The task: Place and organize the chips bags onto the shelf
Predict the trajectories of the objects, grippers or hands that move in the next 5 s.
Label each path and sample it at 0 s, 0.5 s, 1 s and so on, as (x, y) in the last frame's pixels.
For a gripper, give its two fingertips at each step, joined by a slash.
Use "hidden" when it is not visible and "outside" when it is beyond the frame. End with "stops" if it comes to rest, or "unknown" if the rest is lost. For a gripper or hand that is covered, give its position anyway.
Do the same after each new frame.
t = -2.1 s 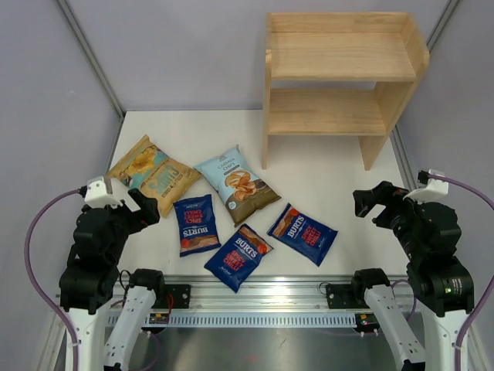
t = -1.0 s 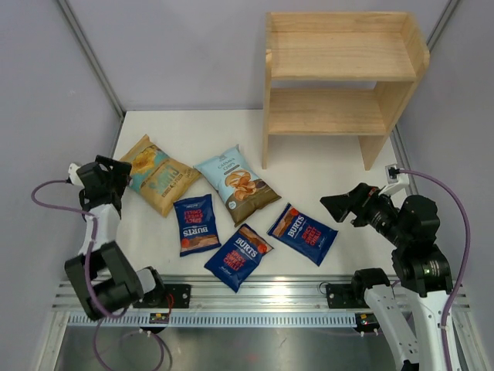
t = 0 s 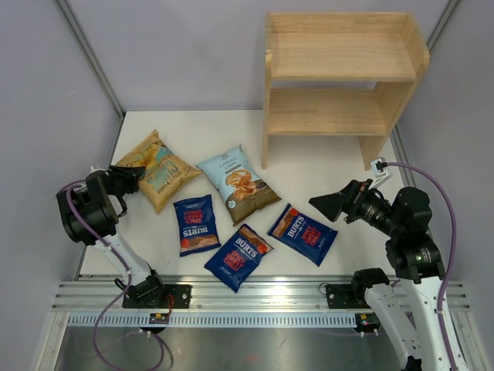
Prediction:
yellow kettle chips bag: (157, 170) (157, 159) (182, 152) (215, 159) (227, 172) (249, 170) (295, 161) (325, 139) (336, 117) (340, 114) (349, 105)
robot's left gripper: (142, 174)/(143, 167) (137, 154)/(137, 151) (165, 140)/(165, 137) (201, 151)/(200, 148) (212, 167)/(211, 165) (216, 178)/(212, 166) (183, 183)/(193, 169) (171, 188)/(192, 184) (170, 197)/(194, 202) (171, 204)/(197, 210) (171, 207)/(196, 213)
robot's right gripper: (311, 199)/(325, 197) (303, 195)/(314, 197) (270, 199)/(277, 201) (240, 204)/(249, 203) (239, 194)/(247, 193) (258, 197)/(259, 197) (292, 195)/(294, 195) (324, 153)/(326, 154) (344, 125)/(345, 130) (349, 130)/(349, 138) (357, 121)/(357, 125)

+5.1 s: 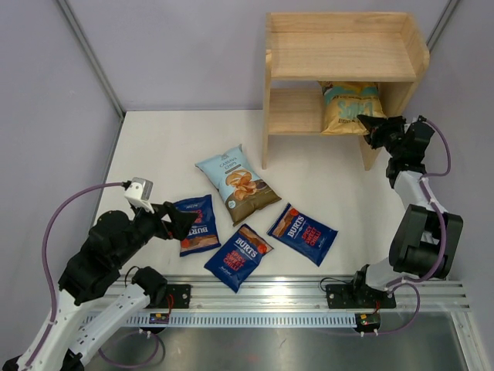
light blue and brown cassava chips bag: (238, 184) (238, 184) (238, 184) (238, 184) (238, 184) (238, 184) (238, 184) (242, 181) (242, 178) (235, 175) (226, 170)
robot's left gripper: (171, 207)/(196, 213) (172, 207)/(197, 213) (172, 207)/(197, 214) (171, 207)/(196, 214) (172, 206)/(198, 208) (195, 200)/(221, 196) (205, 190)/(225, 179) (212, 184)/(229, 173) (225, 178)/(236, 168) (224, 172)/(228, 168) (209, 167)/(210, 162)
robot's right gripper: (360, 117)/(359, 121) (365, 112)/(363, 120) (367, 125)/(364, 134) (370, 122)/(369, 125) (376, 107)/(369, 130) (375, 125)/(375, 148) (351, 148)/(351, 168) (340, 149)/(343, 163) (336, 154)/(338, 167) (322, 165)/(326, 177) (264, 201)/(272, 206)

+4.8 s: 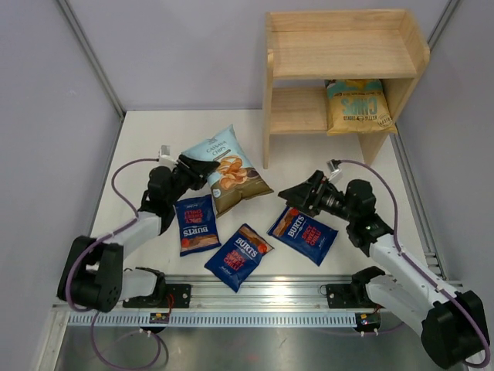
light blue and brown cassava chips bag: (228, 170) (222, 169) (229, 172) (248, 164) (291, 145) (311, 123) (301, 106) (293, 97) (291, 96) (294, 102) (295, 99)
robot's left gripper: (215, 167)/(217, 162) (207, 167)/(206, 162) (218, 172)/(217, 167) (212, 183)/(214, 169) (188, 191)/(202, 180) (181, 192)/(202, 191) (170, 205)/(193, 215) (167, 210)/(190, 223) stops
robot's right gripper: (279, 194)/(287, 202) (240, 208)/(250, 208) (235, 195)/(244, 194) (252, 188)/(257, 187) (297, 171)/(302, 173) (310, 143)/(316, 147) (295, 117)/(300, 121) (287, 113)/(292, 118) (283, 110)/(290, 119) (286, 117)/(295, 131) (290, 117)/(293, 124)

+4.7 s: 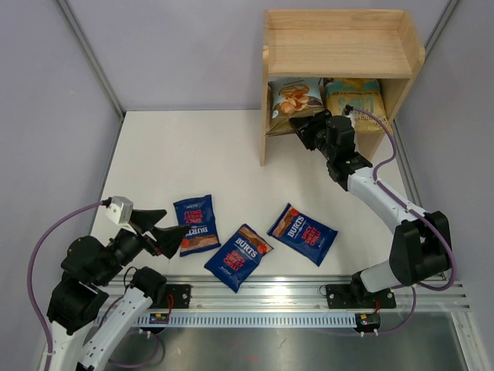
dark blue Burts chips bag: (197, 225) (197, 225) (197, 225) (197, 225) (197, 225) (198, 225) (198, 224) (197, 217) (208, 210) (221, 204) (234, 211)
robot's left gripper: (166, 211)/(189, 224) (166, 211)/(189, 224) (166, 211)/(189, 224) (165, 209)/(188, 219) (173, 209)/(197, 201) (173, 225)/(193, 212) (186, 225)/(190, 222) (187, 210)/(187, 210) (198, 191)/(198, 191) (211, 191)/(211, 190) (211, 190)/(223, 200)
robot's right gripper: (292, 120)/(296, 128) (287, 114)/(290, 121) (286, 116)/(293, 135) (286, 118)/(297, 139) (298, 148)/(315, 161) (294, 198)/(309, 198) (291, 204)/(304, 204) (265, 221)/(274, 222) (235, 224)/(244, 221) (222, 213)/(224, 211) (243, 227)/(243, 224)

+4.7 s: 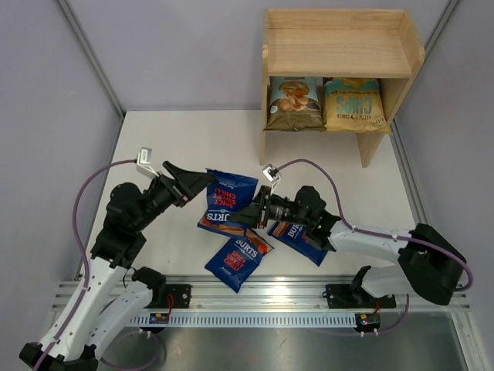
dark blue Burts chips bag: (228, 203) (238, 217) (248, 231) (250, 222) (248, 188) (254, 175) (255, 175) (259, 179) (263, 180) (267, 176) (302, 108)
robot's left gripper: (205, 182)/(214, 175) (224, 210)/(226, 231) (237, 227)/(236, 235) (236, 218)/(236, 218) (230, 188)/(230, 188) (241, 179)/(241, 179) (240, 178)/(240, 178) (249, 181)/(248, 181) (247, 174)/(248, 174) (239, 178)/(241, 179) (195, 173)/(210, 174)
robot's right gripper: (229, 217)/(230, 215) (250, 239)/(250, 236) (257, 246)/(256, 243) (264, 242)/(266, 232) (279, 229)/(291, 213) (271, 207)/(273, 199) (278, 209)/(277, 198) (271, 198)/(272, 194) (277, 196)/(279, 195) (277, 198)/(279, 197) (305, 135)/(309, 137)

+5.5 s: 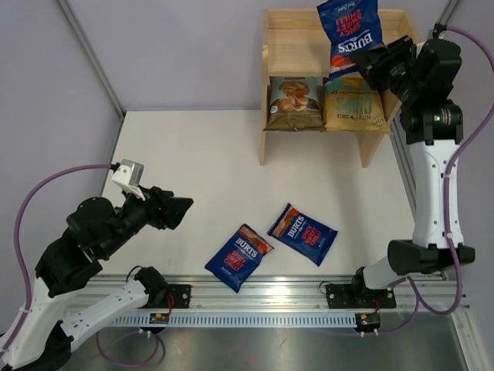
dark blue Burts chips bag: (353, 32) (367, 43) (375, 47) (380, 46) stops
dark blue Burts chips bag: (239, 257) (239, 257) (239, 257) (239, 257) (239, 257) (239, 257) (239, 257) (240, 257) (243, 256) (246, 224) (243, 206)
robot's left gripper: (173, 193)/(191, 199) (175, 208)/(192, 216) (178, 213)/(191, 220) (177, 214)/(189, 220) (176, 214)/(188, 220) (175, 208)/(201, 216) (209, 223)/(233, 231) (221, 241)/(239, 246) (238, 248)/(238, 249) (235, 216)/(235, 216) (231, 205)/(231, 205)
robot's right gripper: (353, 56)/(355, 61) (370, 59)/(373, 65) (383, 60)/(386, 70) (389, 62)/(390, 68) (394, 56)/(395, 69) (398, 60)/(403, 91) (372, 119)/(382, 138) (319, 187)/(325, 184) (315, 203)/(319, 195) (292, 219)/(295, 218) (242, 234)/(253, 227)

